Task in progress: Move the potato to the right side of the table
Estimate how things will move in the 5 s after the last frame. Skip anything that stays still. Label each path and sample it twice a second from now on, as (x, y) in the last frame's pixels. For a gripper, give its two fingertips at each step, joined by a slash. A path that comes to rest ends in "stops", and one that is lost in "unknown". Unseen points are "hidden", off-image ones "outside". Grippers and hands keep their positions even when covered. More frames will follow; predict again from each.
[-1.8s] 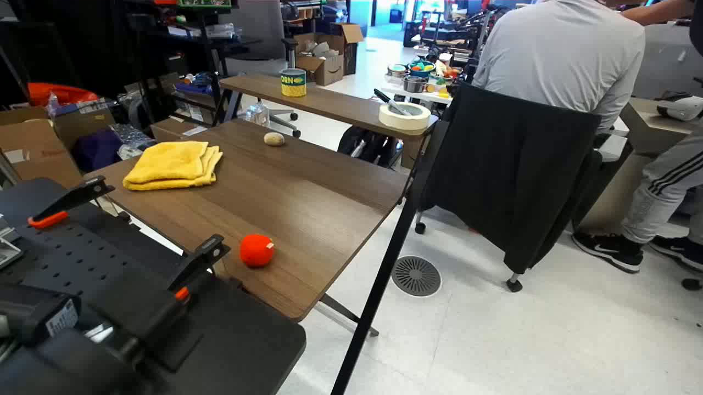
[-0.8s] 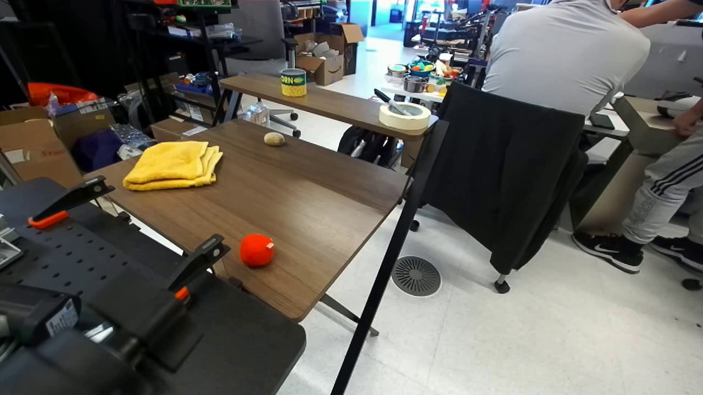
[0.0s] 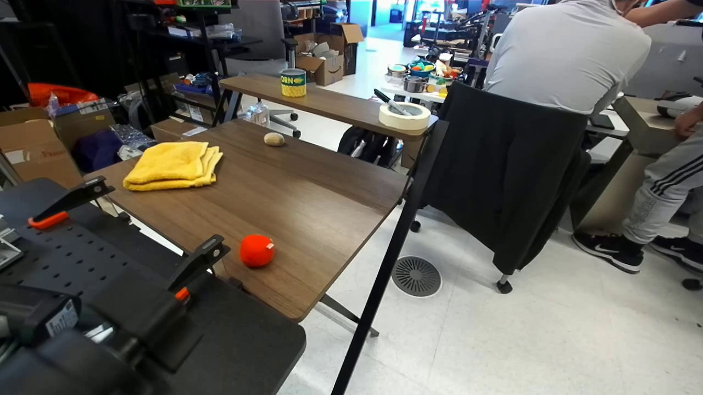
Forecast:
gripper: outside (247, 56)/(209, 61) (250, 66)/(212, 71) (247, 91)/(207, 89) (246, 97)/(206, 93) (249, 103)/(209, 99) (285, 130)/(253, 128) (287, 151)/(258, 146) (285, 153)/(257, 147) (268, 147)/(241, 140) (286, 132)/(261, 126)

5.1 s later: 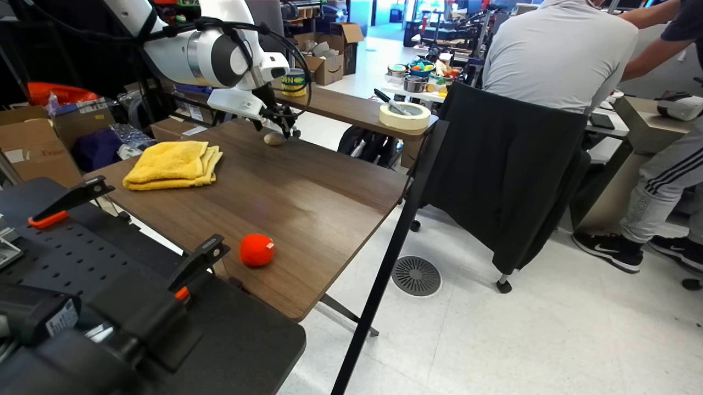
tan potato: (275, 139) (270, 138) (298, 141) (341, 147) (350, 184) (330, 214) (323, 209) stops
gripper: (287, 137)/(262, 131) (280, 145)/(262, 141) (278, 143)/(272, 141) (343, 152)/(338, 151) (365, 189)/(359, 188) (340, 225)/(332, 222) (331, 195)/(307, 185) (265, 119)/(233, 106) (152, 144)/(113, 129) (140, 161)/(96, 156) (175, 139)/(136, 141)

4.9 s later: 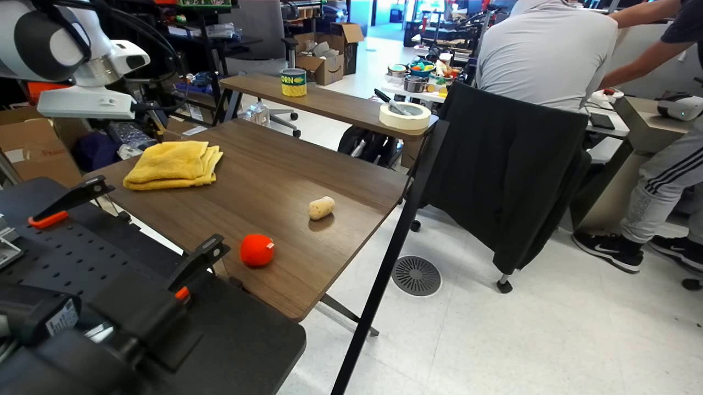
folded yellow towel: (174, 166) (174, 166) (177, 172) (190, 181) (224, 194) (192, 181) (152, 164) (207, 158) (229, 152) (246, 148) (252, 151)
gripper: (161, 140)/(120, 141) (187, 162)/(150, 166) (181, 171)/(143, 174) (203, 194)/(165, 198) (248, 208)/(217, 209) (200, 191)/(170, 187) (155, 175)/(122, 175) (222, 167)/(197, 167) (234, 162)/(214, 158) (252, 160)/(236, 151) (265, 164)/(252, 153)

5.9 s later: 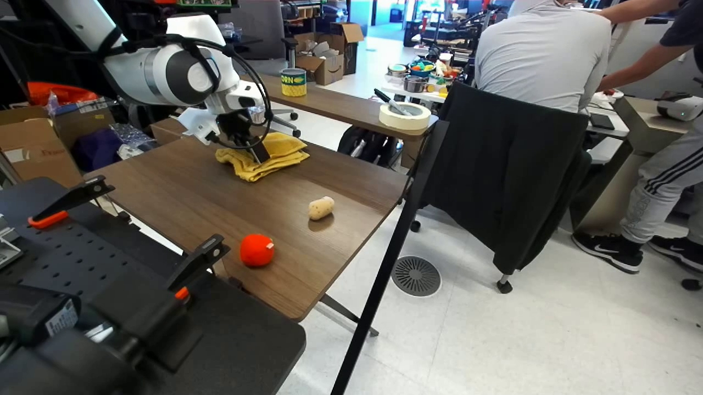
tan potato: (322, 207) (321, 207) (321, 208) (322, 213) (323, 214) (323, 214) (328, 221) (335, 234) stops
folded yellow towel: (261, 156) (291, 168) (320, 179) (318, 180) (258, 161) (256, 171) (279, 191) (227, 175) (185, 165) (245, 169) (300, 166)
gripper: (264, 170)/(248, 158) (277, 175)/(263, 164) (320, 192)/(312, 179) (319, 192)/(315, 177) (241, 171)/(232, 155) (258, 185)/(248, 171) (289, 207)/(280, 193) (220, 184)/(204, 171) (166, 169)/(141, 156) (247, 183)/(231, 166) (303, 181)/(291, 163)

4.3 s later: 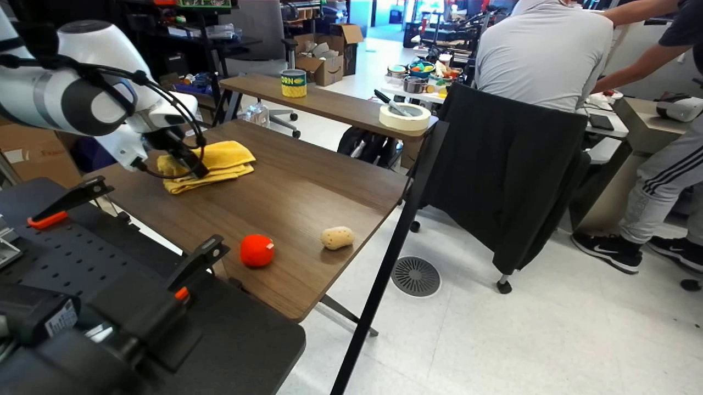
folded yellow towel: (204, 166) (287, 172) (314, 160) (280, 153) (247, 146) (218, 141) (262, 170) (260, 182) (207, 174) (176, 169) (246, 179)
gripper: (205, 180)/(185, 164) (285, 186)/(272, 168) (309, 172)/(298, 153) (268, 153)/(255, 134) (185, 143)/(166, 125) (216, 154)/(198, 138) (262, 185)/(246, 169) (274, 204)/(264, 187) (214, 191)/(198, 175) (163, 185)/(139, 170) (249, 195)/(229, 181)

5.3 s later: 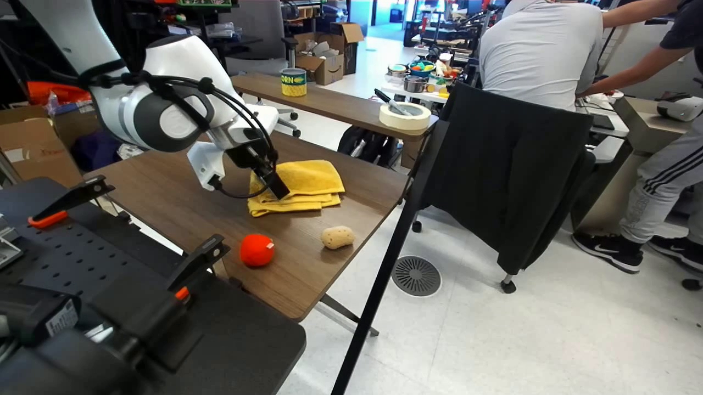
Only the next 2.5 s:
folded yellow towel: (293, 187) (312, 182) (323, 182) (272, 163) (203, 150) (196, 148)
gripper: (286, 201)/(270, 184) (303, 193)/(297, 173) (322, 196)/(321, 174) (261, 169)/(254, 149) (181, 148)/(166, 126) (169, 121)/(146, 98)

